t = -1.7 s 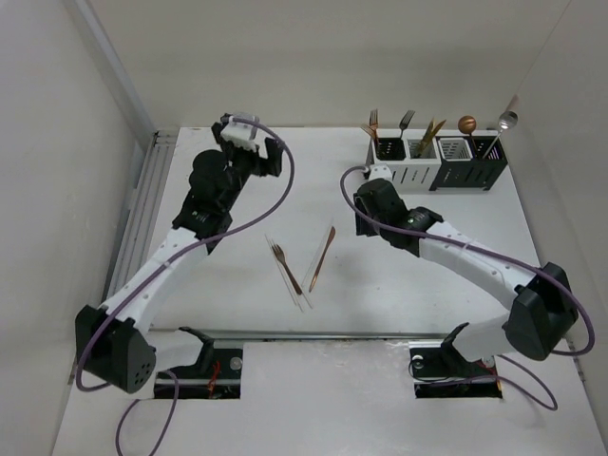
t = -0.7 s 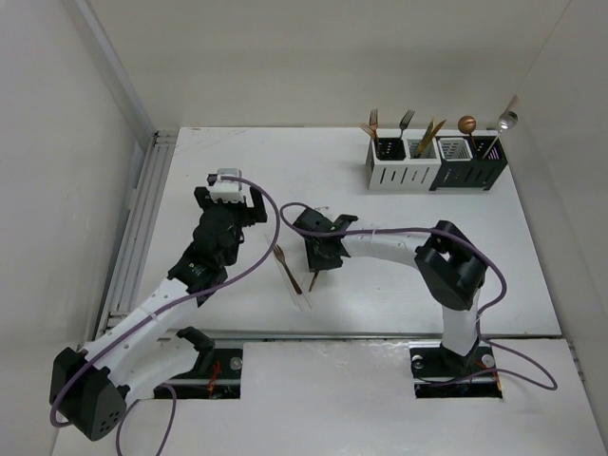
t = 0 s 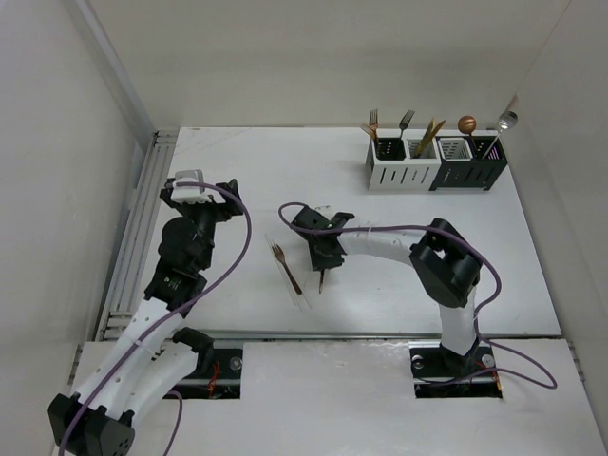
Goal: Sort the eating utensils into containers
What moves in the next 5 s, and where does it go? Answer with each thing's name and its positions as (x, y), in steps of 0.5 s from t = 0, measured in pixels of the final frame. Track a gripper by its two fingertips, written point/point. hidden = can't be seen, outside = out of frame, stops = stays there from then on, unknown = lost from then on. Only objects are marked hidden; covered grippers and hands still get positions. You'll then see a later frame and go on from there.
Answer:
copper knife: (324, 259) (331, 242) (343, 147) (414, 100) (416, 108) (420, 130) hidden (427, 141) stops
white chopstick: (314, 256) (309, 256) (307, 256) (307, 256) (307, 256) (307, 256) (307, 256) (307, 256) (307, 256) (327, 219) (386, 163)
robot's left gripper: (198, 182)/(233, 179) (195, 182)/(230, 179) (189, 173)/(221, 169) (194, 155)/(225, 153) (199, 150)/(229, 150) (198, 150)/(229, 150) (196, 148)/(228, 147) (188, 168)/(220, 163) (186, 176)/(218, 170) stops
robot's right gripper: (321, 268)/(329, 266) (336, 259)/(336, 259) (346, 159)/(346, 159) (414, 112)/(414, 112) (415, 119)/(415, 119) (409, 134)/(425, 133) (386, 122)/(416, 116) (304, 253)/(323, 236) (305, 267)/(312, 260) (318, 253)/(318, 253) (426, 112)/(426, 112)

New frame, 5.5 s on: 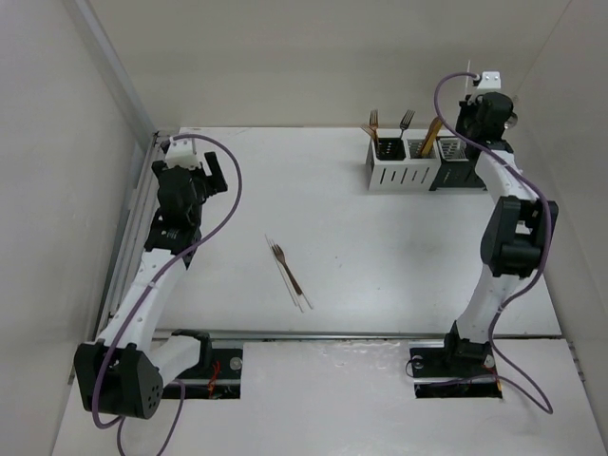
brown fork: (287, 269) (287, 269) (287, 269) (287, 269) (287, 269) (287, 269) (281, 266) (272, 263) stops
white chopstick: (465, 102) (454, 129) (456, 131) hidden hidden hidden hidden hidden hidden hidden hidden
white chopstick: (284, 273) (284, 273) (284, 273) (284, 273) (284, 273) (284, 273) (268, 280) (239, 298) (233, 307) stops
robot's left gripper: (183, 170)/(216, 165) (184, 170)/(216, 166) (184, 169)/(217, 165) (183, 168)/(216, 164) (182, 167)/(215, 162) (178, 179)/(211, 173) (178, 189)/(210, 182) (177, 192)/(210, 185) (175, 192)/(208, 184) (176, 196)/(208, 188) (176, 198)/(208, 191)
robot's right gripper: (462, 114)/(462, 114) (452, 133)/(452, 133) (455, 130)/(455, 130) (458, 121)/(458, 121) (383, 140)/(406, 135) (292, 266)/(296, 262) (285, 282)/(290, 275) (287, 270)/(287, 270) (299, 271)/(299, 271) (279, 253)/(285, 246) (289, 260)/(295, 254)

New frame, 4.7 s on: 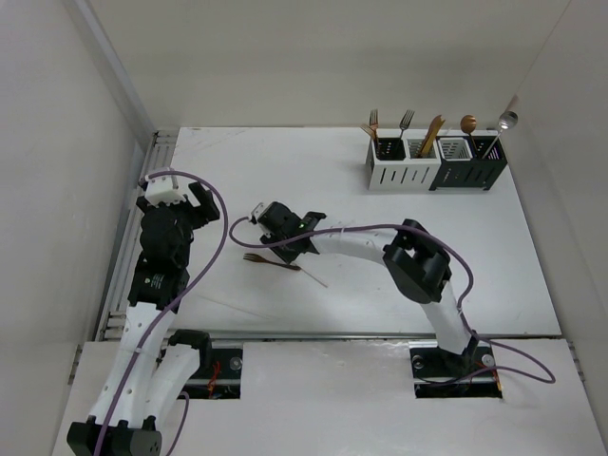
white chopstick: (295, 264) (295, 264) (294, 256) (313, 229) (325, 213) (325, 213) (322, 217) (347, 165) (390, 136) (411, 141) (411, 142)
robot's right gripper: (285, 256)/(290, 250) (296, 267)/(301, 260) (297, 258)/(297, 258) (333, 180)/(333, 180) (356, 141)/(377, 129) (319, 222)/(335, 203) (324, 220)/(324, 220) (325, 195)/(325, 195) (425, 85)/(425, 85) (415, 103)/(415, 103) (407, 126)/(437, 135)

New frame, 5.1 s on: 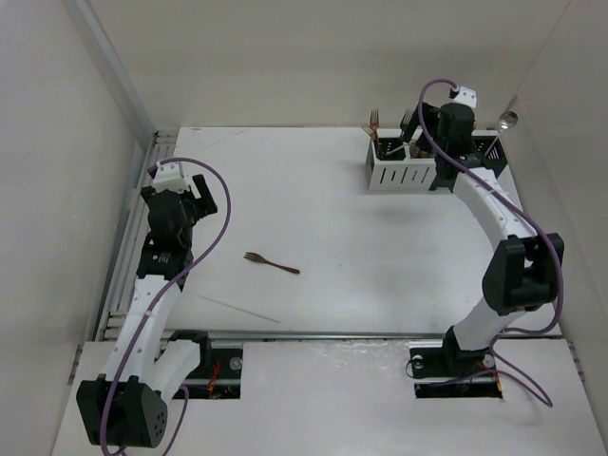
robot's right gripper: (407, 127)/(437, 137) (405, 132)/(428, 143) (411, 135)/(419, 139) (413, 127)/(413, 127) (449, 81)/(449, 81) (503, 88)/(503, 88) (473, 116)/(473, 116) (429, 122)/(464, 122) (286, 216)/(302, 191) (280, 279)/(286, 258) (286, 265)/(286, 265)

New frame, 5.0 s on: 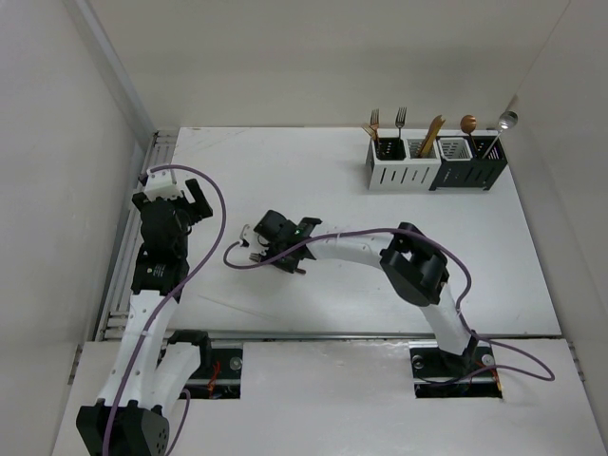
brown fork: (277, 264) (302, 189) (381, 138) (391, 148) (384, 147) (383, 148) (383, 148) (383, 147) (383, 146) (382, 147) (387, 146)
robot's right gripper: (286, 265)/(286, 265) (306, 193)/(306, 193) (411, 123)/(411, 123) (433, 107)/(433, 107) (378, 115)/(399, 113) (376, 146)/(389, 150) (386, 146)/(395, 150) (385, 149)/(390, 151) (393, 138)/(402, 142) (384, 134)/(399, 140) (385, 147)/(385, 147)

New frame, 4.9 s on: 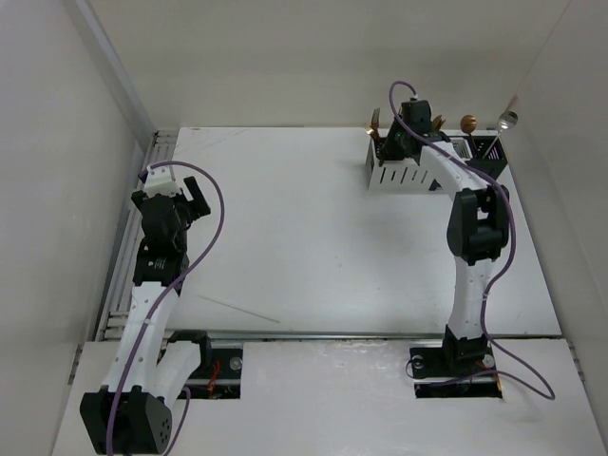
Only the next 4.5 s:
brown fork: (386, 146) (391, 143) (392, 131) (392, 125) (387, 137) (383, 145) hidden (381, 145) stops
robot's left gripper: (164, 198)/(196, 190) (164, 198)/(196, 190) (163, 198)/(195, 190) (163, 199)/(196, 191) (163, 201)/(195, 193) (163, 201)/(196, 193) (155, 201)/(190, 190) (126, 202)/(163, 185) (121, 205)/(159, 186) (120, 208)/(157, 188)
robot's right gripper: (383, 147)/(387, 149) (389, 144)/(389, 144) (392, 123)/(392, 123) (388, 116)/(388, 116) (382, 128)/(384, 128) (375, 140)/(391, 134) (298, 148)/(322, 115) (255, 309)/(254, 284) (234, 314)/(238, 298) (240, 314)/(240, 314)

